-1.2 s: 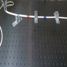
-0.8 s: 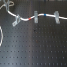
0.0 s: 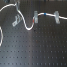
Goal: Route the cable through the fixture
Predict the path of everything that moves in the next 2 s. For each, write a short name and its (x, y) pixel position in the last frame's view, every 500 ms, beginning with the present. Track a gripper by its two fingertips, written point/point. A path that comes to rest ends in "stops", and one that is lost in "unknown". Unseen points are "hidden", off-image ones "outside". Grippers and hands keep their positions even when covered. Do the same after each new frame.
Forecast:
white cable: (24, 20) (24, 21) (23, 21) (22, 22) (21, 22)
robot gripper: (18, 11)/(19, 10) (19, 12)/(21, 12) (19, 14)/(20, 13) (17, 14)/(19, 14) (15, 14)/(17, 14)

